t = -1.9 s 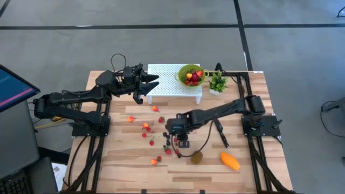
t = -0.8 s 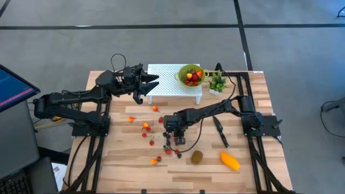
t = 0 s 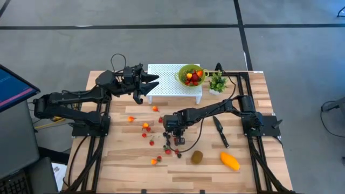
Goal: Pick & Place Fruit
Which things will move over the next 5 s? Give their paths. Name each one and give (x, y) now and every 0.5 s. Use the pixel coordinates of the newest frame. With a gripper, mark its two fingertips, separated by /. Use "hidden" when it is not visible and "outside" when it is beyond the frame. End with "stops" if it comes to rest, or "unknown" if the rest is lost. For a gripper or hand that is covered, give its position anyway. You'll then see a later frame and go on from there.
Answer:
robot's right gripper: (175, 133)/(175, 133) (177, 135)/(177, 131) (177, 134)/(177, 131) (176, 134)/(176, 131) (176, 134)/(176, 131) (176, 133)/(176, 132) (178, 131)/(178, 130) (180, 102)/(181, 101) (192, 78)/(192, 77) (194, 79)/(195, 78) (193, 78)/(195, 75)

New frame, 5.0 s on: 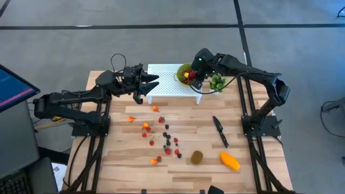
robot's right gripper: (193, 78)/(195, 75) (185, 92)/(186, 87) (185, 117)/(184, 113) (181, 136)/(181, 134) (185, 139)/(185, 137) (181, 137)/(181, 135) (177, 140)/(178, 133) (174, 143)/(175, 135) (175, 142)/(176, 135) (176, 141)/(176, 138) (174, 141)/(175, 138)

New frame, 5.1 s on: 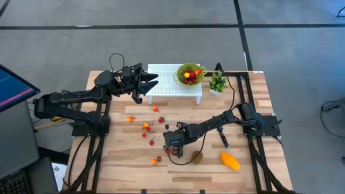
robot's right gripper: (175, 141)/(175, 138) (175, 137)/(175, 133) (179, 107)/(180, 103) (189, 84)/(191, 81) (195, 78)/(197, 75) (194, 77)/(198, 72) (183, 91)/(186, 85) (180, 123)/(181, 117) (178, 145)/(178, 140) (180, 147)/(180, 142) (179, 142)/(180, 137)

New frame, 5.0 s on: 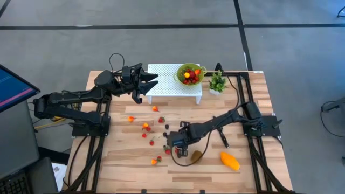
robot's right gripper: (179, 142)/(180, 137) (181, 143)/(181, 139) (180, 143)/(181, 140) (179, 143)/(180, 141) (172, 138)/(173, 136) (175, 108)/(176, 105) (187, 81)/(188, 79) (193, 77)/(194, 76) (193, 77)/(195, 74) (193, 78)/(196, 73) (185, 89)/(189, 83)

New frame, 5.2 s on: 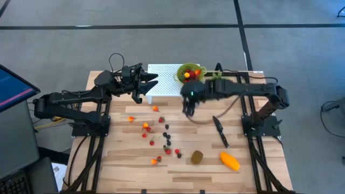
robot's right gripper: (182, 102)/(185, 95) (173, 137)/(173, 131) (178, 151)/(179, 144) (175, 154)/(176, 145) (176, 155)/(177, 147) (178, 154)/(180, 146) (181, 152)/(182, 146) (181, 151)/(182, 147) (179, 152)/(180, 147) stops

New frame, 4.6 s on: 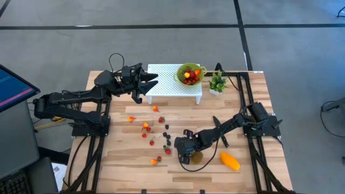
robot's right gripper: (179, 152)/(180, 148) (174, 152)/(175, 148) (168, 129)/(168, 125) (178, 95)/(178, 90) (190, 76)/(191, 72) (192, 72)/(193, 68) (190, 79)/(193, 74) (184, 119)/(184, 114) (186, 137)/(187, 130) (190, 148)/(191, 140) (192, 150)/(193, 142)

